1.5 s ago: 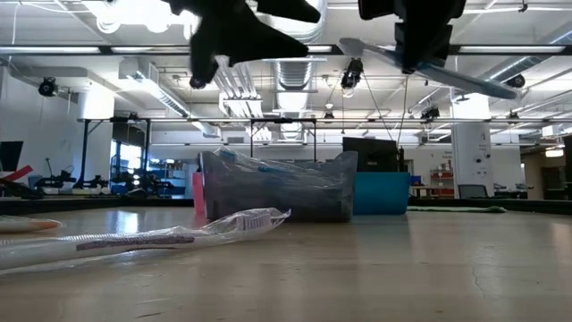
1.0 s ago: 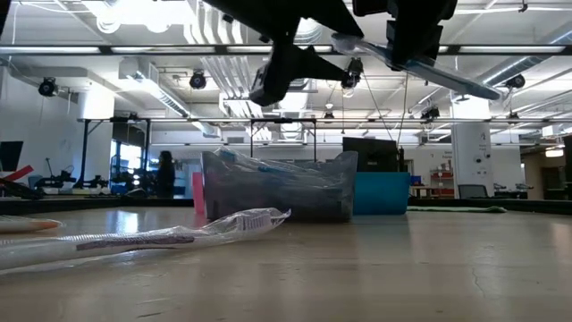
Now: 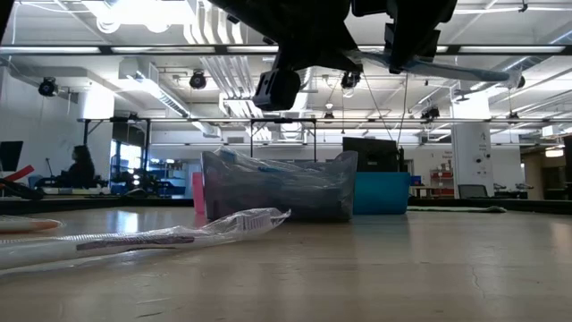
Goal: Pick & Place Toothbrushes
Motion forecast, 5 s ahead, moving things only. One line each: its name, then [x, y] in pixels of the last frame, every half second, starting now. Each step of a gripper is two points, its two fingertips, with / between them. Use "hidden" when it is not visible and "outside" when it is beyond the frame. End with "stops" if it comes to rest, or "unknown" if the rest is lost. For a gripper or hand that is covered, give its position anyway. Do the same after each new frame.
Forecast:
wrapped blue toothbrush: [426, 67] [376, 85] [326, 104] [286, 125] [287, 160] [286, 173] stops
robot's left gripper: [354, 58]/[352, 65] [307, 76]/[304, 81] [238, 93]/[234, 95] [244, 130]/[241, 133] [248, 164]/[245, 166] [253, 166]/[245, 172] [245, 125]/[229, 139] [252, 49]/[248, 47] [245, 13]/[246, 1] [218, 24]/[223, 10] [210, 37]/[215, 22]
robot's right gripper: [397, 66]/[396, 69] [410, 48]/[404, 74] [411, 48]/[404, 80] [405, 42]/[400, 71] [404, 39]/[399, 68] [402, 40]/[397, 71] [406, 45]/[401, 71] [403, 45]/[399, 68] outside/[364, 16] outside/[357, 15] outside

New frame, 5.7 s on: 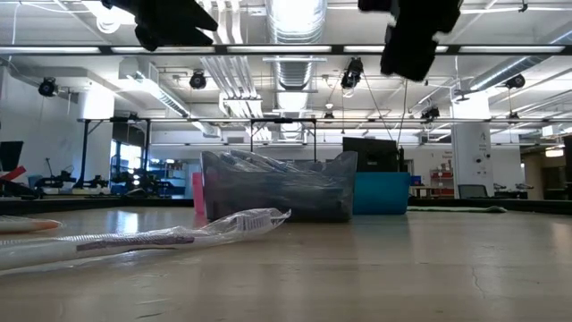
wrapped orange and white toothbrush: [25, 224] [25, 224] [25, 224] [25, 224] [25, 224] [25, 224] [25, 224] [25, 224] [36, 220] [76, 192] [147, 119]
wrapped white toothbrush with teal tip: hidden hidden hidden hidden hidden hidden hidden hidden hidden [25, 187] [46, 199]
robot's left gripper: [212, 42]/[217, 28] [209, 53]/[214, 41] [205, 75]/[208, 60] [178, 31]/[168, 22] [118, 58]/[91, 38] [37, 139]/outside outside outside outside [103, 196]/[98, 198] [196, 88]/[193, 90]
robot's right gripper: [392, 54]/[391, 58] [392, 37]/[388, 52] [428, 36]/[426, 40] [430, 44]/[429, 45] stops

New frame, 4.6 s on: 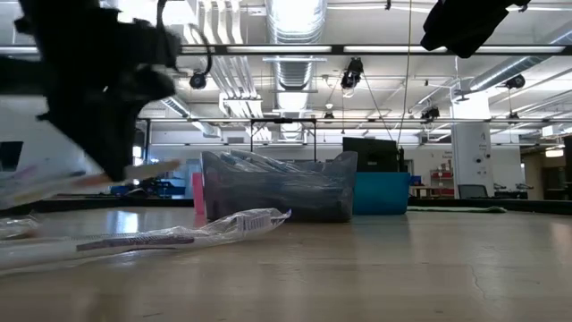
wrapped orange and white toothbrush: [88, 182] [162, 103] [227, 49] [265, 29] [285, 13] [301, 9] [317, 6] [331, 24] [343, 48] [351, 75] [360, 102]
wrapped white toothbrush with teal tip: [31, 181] [50, 204] [61, 218] stops
robot's left gripper: [124, 179]/[120, 180] [192, 83]/[188, 85] [219, 39]/[217, 43] [268, 7]/[265, 11] [290, 3]/[288, 8] outside outside outside/[305, 8] [304, 12]/[302, 28] [288, 44]/[283, 40] [276, 60]/[273, 53]
robot's right gripper: [429, 45]/[429, 45] [429, 45]/[428, 45] [373, 50]/[373, 50] outside/[317, 9] outside outside outside outside [327, 27]/[328, 28] [341, 78]/[342, 78] [368, 114]/[369, 115]

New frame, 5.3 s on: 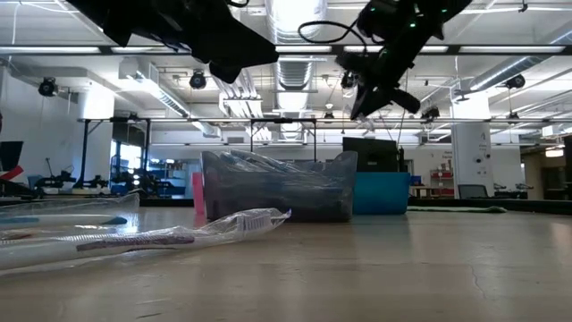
wrapped orange and white toothbrush: [365, 118] [354, 155] hidden hidden hidden hidden hidden hidden hidden hidden hidden
robot's left gripper: [277, 58]/[274, 51] [276, 59]/[273, 53] [274, 64]/[271, 57] [274, 64]/[271, 57] [274, 64]/[271, 57] [274, 64]/[271, 57] [272, 70]/[269, 62] [223, 70]/[214, 60] outside outside outside
robot's right gripper: [354, 119]/[355, 120] [344, 156]/[345, 156] [339, 189]/[340, 189] [338, 192]/[344, 192] [329, 164]/[344, 167] [310, 104]/[322, 109] [320, 34]/[325, 37] outside [386, 32]/[386, 33] stops

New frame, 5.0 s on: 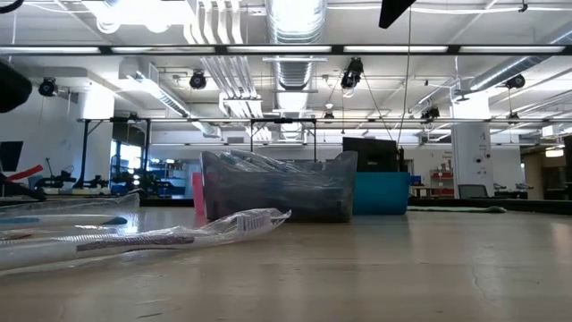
wrapped blue toothbrush: hidden hidden hidden hidden [128, 20] [244, 11] [272, 8] [271, 3] hidden hidden hidden
wrapped white toothbrush with teal tip: [61, 218] [51, 216] [40, 214] [32, 213] stops
robot's right gripper: [384, 28]/[384, 28] [383, 28]/[383, 28] [382, 28]/[382, 28] [386, 30]/[386, 30] [399, 41]/[399, 41] [405, 65]/[405, 65] [366, 59]/[370, 59] outside outside outside outside

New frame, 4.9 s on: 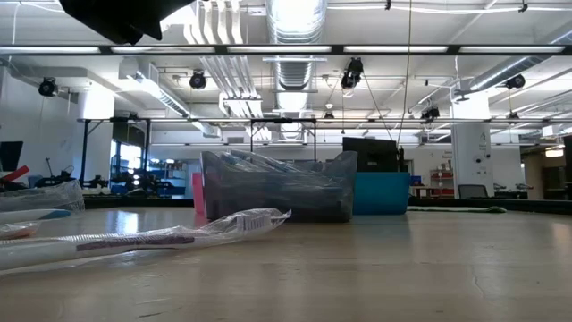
wrapped blue toothbrush: hidden hidden [329, 57] [328, 58] [326, 59] [325, 59] [323, 58] [315, 63] [291, 83] [287, 111] [285, 140]
robot's left gripper: outside outside outside/[251, 14] [304, 8]/[288, 47] [311, 24]/[299, 50] [303, 44]/[299, 53] [300, 49]/[299, 52] [280, 52]/[279, 55] [247, 95]/[246, 96] [244, 119]/[243, 120] [248, 141]/[246, 142]
robot's right gripper: outside [324, 3]/[324, 4] [362, 80]/[362, 81] [359, 98]/[359, 99] [359, 98]/[359, 99] [359, 99]/[359, 99] [359, 98]/[359, 99] [367, 102]/[371, 109] [385, 112]/[389, 116] [386, 104]/[391, 106] [394, 107]/[398, 109]

